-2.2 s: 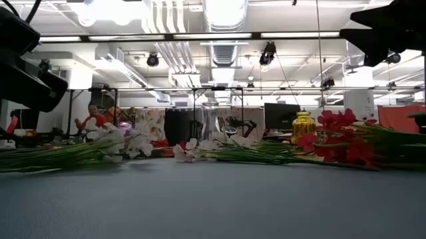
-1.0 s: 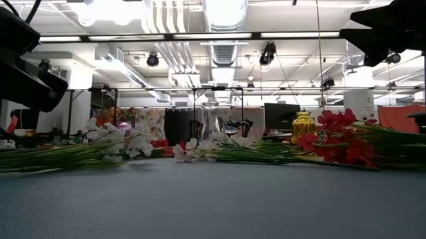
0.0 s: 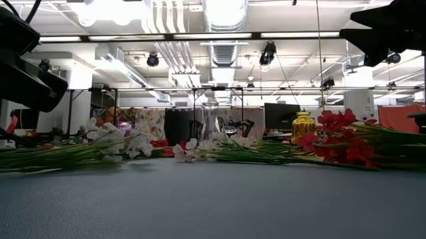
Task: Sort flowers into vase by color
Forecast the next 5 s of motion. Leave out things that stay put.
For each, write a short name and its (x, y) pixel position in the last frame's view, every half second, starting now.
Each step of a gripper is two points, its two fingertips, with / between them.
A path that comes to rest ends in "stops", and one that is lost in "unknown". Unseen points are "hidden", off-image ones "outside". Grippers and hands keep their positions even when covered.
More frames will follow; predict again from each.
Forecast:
robot's left gripper: (43, 89)/(43, 89) (43, 89)/(43, 89) (64, 64)/(64, 64) (84, 3)/(84, 3) (86, 6)/(86, 6) (107, 8)/(107, 8) (122, 5)/(122, 5) (124, 28)/(124, 28) (128, 23)/(128, 23) stops
robot's right gripper: (349, 25)/(339, 37) (349, 25)/(339, 37) (349, 25)/(339, 37) (349, 21)/(339, 40) (347, 24)/(338, 41) (341, 26)/(336, 43) (317, 16)/(317, 30) (288, 15)/(293, 25) (260, 51)/(268, 52) (253, 111)/(261, 107) (243, 134)/(250, 129)

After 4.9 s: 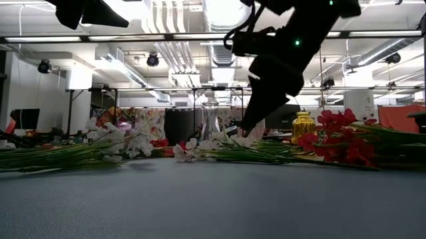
white flower bunch: (244, 153) (244, 153) (244, 153) (244, 152) (245, 151) (245, 150) (235, 123) (221, 90) (217, 62) (214, 36) (212, 22)
robot's left gripper: (128, 24)/(128, 24) (128, 24)/(128, 24) (128, 25)/(128, 25) (128, 25)/(128, 25) (129, 25)/(129, 25) (129, 25)/(129, 25) (129, 24)/(129, 24) (131, 19)/(131, 19) (134, 16)/(134, 16) outside (148, 18)/(148, 18)
robot's right gripper: (246, 129)/(251, 122) (248, 147)/(255, 141) (245, 149)/(253, 144) (247, 155)/(255, 150) (249, 170)/(256, 162) (250, 161)/(254, 157) (249, 156)/(249, 156) (233, 108)/(233, 108) (202, 35)/(202, 35) (210, 22)/(210, 22) (214, 14)/(214, 14)

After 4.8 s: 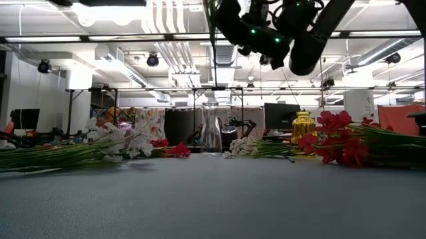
white flower bunch: (213, 20) (210, 25) (208, 36) (208, 39) (207, 46) (204, 67) (202, 88) (201, 88) (203, 88) (201, 87) (199, 86)
robot's left gripper: (144, 5)/(144, 5) (153, 31)/(153, 31) (148, 30)/(148, 30) (148, 30)/(148, 30) (148, 30)/(148, 30) (148, 30)/(148, 30) (148, 30)/(148, 30) (148, 30)/(148, 30) (149, 28)/(149, 28) (149, 27)/(149, 27) (136, 25)/(136, 25)
robot's right gripper: (212, 18)/(212, 18) (207, 24)/(207, 24) (207, 39)/(207, 39) (206, 42)/(207, 42) (205, 43)/(207, 44) (204, 43)/(208, 45) (201, 49)/(209, 53) (200, 41)/(211, 45) (212, 29)/(225, 35) (213, 14)/(227, 22) (239, 11)/(249, 19)

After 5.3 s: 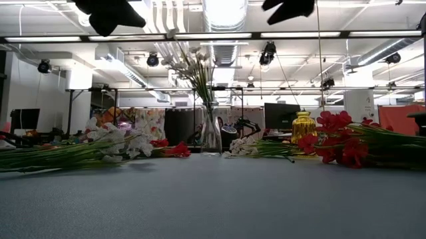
robot's left gripper: (144, 22)/(144, 22) (157, 31)/(157, 31) (158, 29)/(158, 29) (156, 17)/(156, 17) (129, 29)/(129, 29) (24, 53)/(24, 53) (7, 81)/(7, 81) (8, 80)/(21, 82) (6, 136)/(27, 140) outside/(6, 163) outside
robot's right gripper: (264, 10)/(269, 23) (318, 10)/(307, 32) (337, 21)/(318, 42) (349, 19)/(326, 46) (380, 56)/(357, 73) (373, 63)/(354, 75) (371, 65)/(352, 75) (362, 64)/(345, 72) (356, 58)/(339, 67) (354, 56)/(338, 66) (353, 55)/(337, 66)

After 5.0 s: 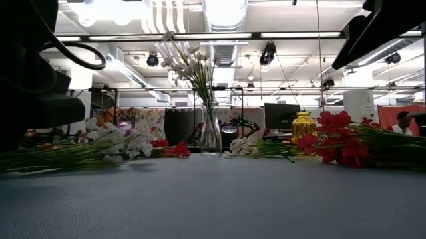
orange tulip: (35, 149) (42, 147) hidden hidden hidden (153, 11) (202, 26) (242, 33) (252, 33) (263, 34) (276, 35)
robot's left gripper: outside outside outside (84, 27)/(84, 27) outside outside outside outside outside outside outside
robot's right gripper: (353, 55)/(337, 66) (353, 55)/(337, 66) (354, 55)/(337, 66) (353, 54)/(336, 65) (338, 26)/(318, 43) (357, 8)/(334, 29) outside outside outside outside outside

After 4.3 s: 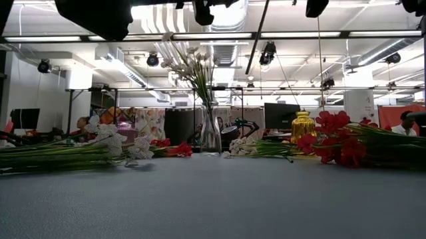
orange tulip: (258, 33) (271, 35) (284, 36) (293, 42) (299, 49) (297, 56) (296, 63) (296, 65) (292, 72) (285, 87) (283, 88)
robot's left gripper: outside outside (247, 2)/outside outside (206, 13)/(208, 8) (199, 22)/(201, 18) outside (171, 5)/(173, 2) stops
robot's right gripper: outside outside outside (289, 15)/(289, 15) (296, 37)/(296, 37) (293, 39)/(293, 39) (292, 47)/(292, 47) (291, 48)/(291, 48) (292, 50)/(293, 50) (292, 51)/(298, 53) (296, 46)/(302, 52)

